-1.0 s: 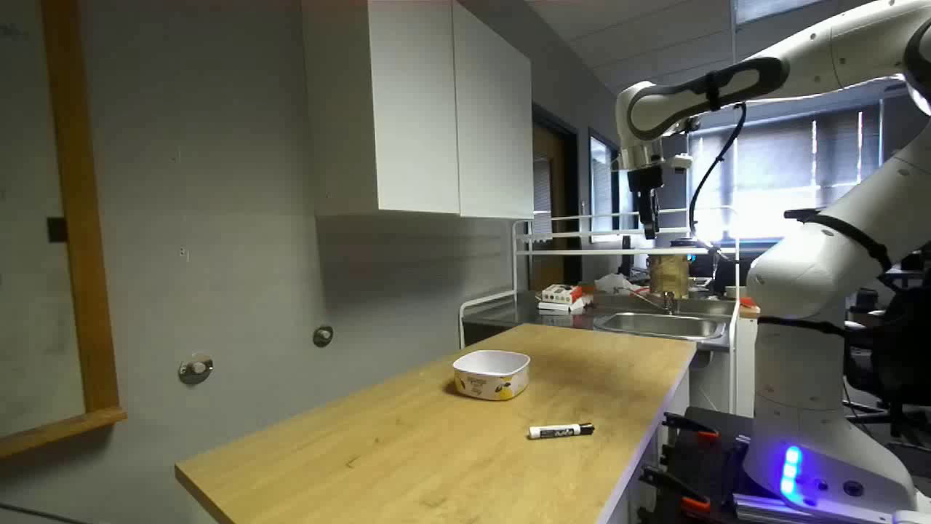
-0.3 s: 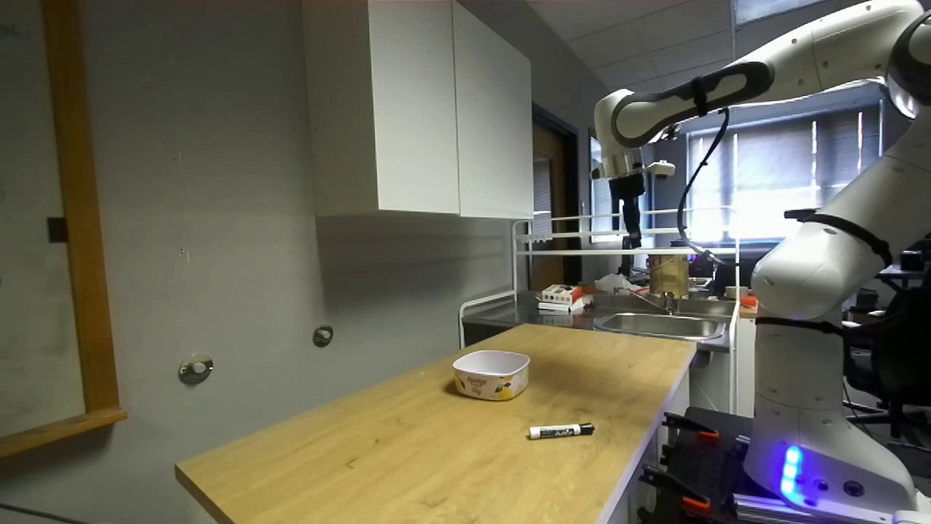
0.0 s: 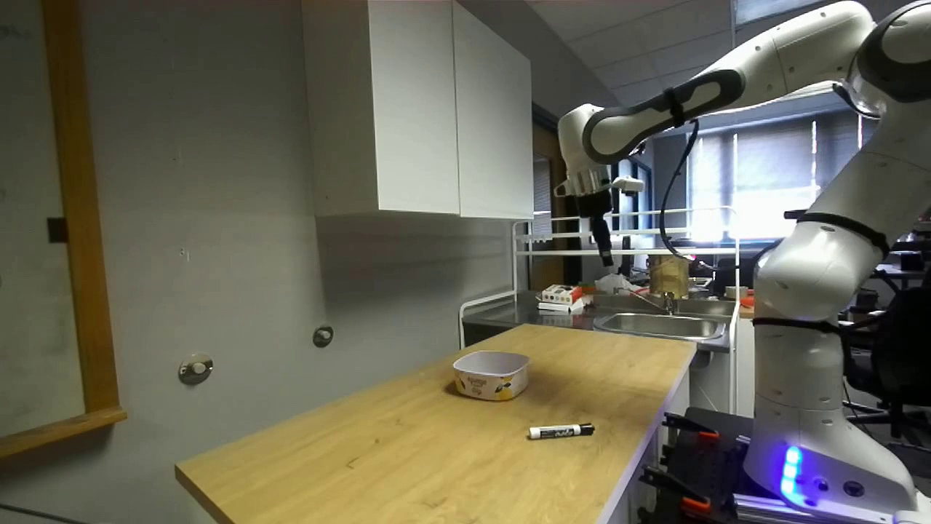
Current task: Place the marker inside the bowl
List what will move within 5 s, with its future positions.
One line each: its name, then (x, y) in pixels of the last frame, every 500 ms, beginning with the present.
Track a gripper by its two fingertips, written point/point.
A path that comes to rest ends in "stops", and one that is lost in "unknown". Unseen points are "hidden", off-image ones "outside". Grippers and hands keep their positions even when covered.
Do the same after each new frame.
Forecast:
gripper: (604, 254)/(608, 264) (565, 286)/(577, 298) (550, 314)/(567, 326) (553, 318)/(568, 330) (536, 355)/(555, 366) (532, 393)/(555, 404) (532, 403)/(558, 413) (539, 416)/(565, 426) (541, 424)/(564, 432) (545, 428)/(554, 431) (546, 421)/(553, 425)

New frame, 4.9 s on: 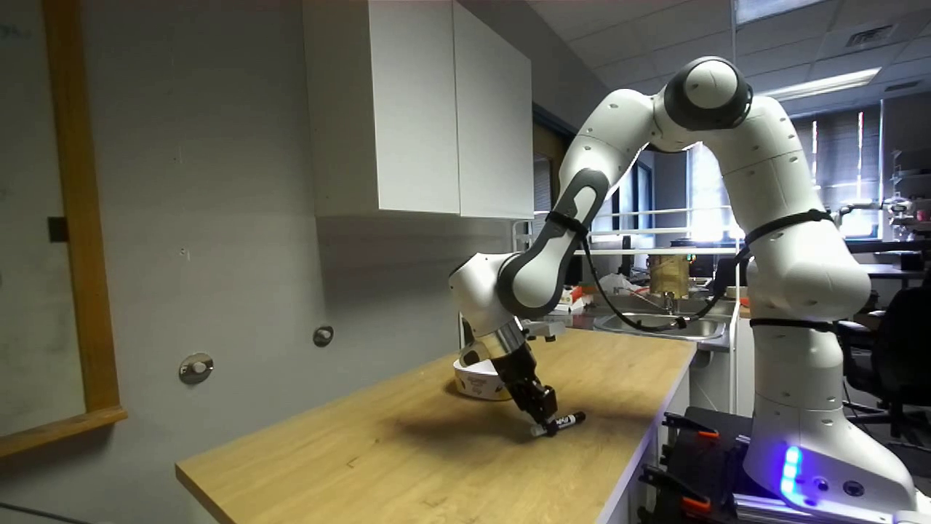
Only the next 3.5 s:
white marker with black cap: (559, 424) (554, 385) (535, 317) (509, 295) (476, 319) (466, 345) (468, 365) (472, 373)
gripper: (546, 426)/(553, 429) (542, 390)/(548, 395) (524, 320)/(527, 326) (499, 292)/(502, 298) (466, 315)/(469, 320) (455, 347)/(459, 350) (458, 362)/(462, 365) (454, 357)/(466, 366)

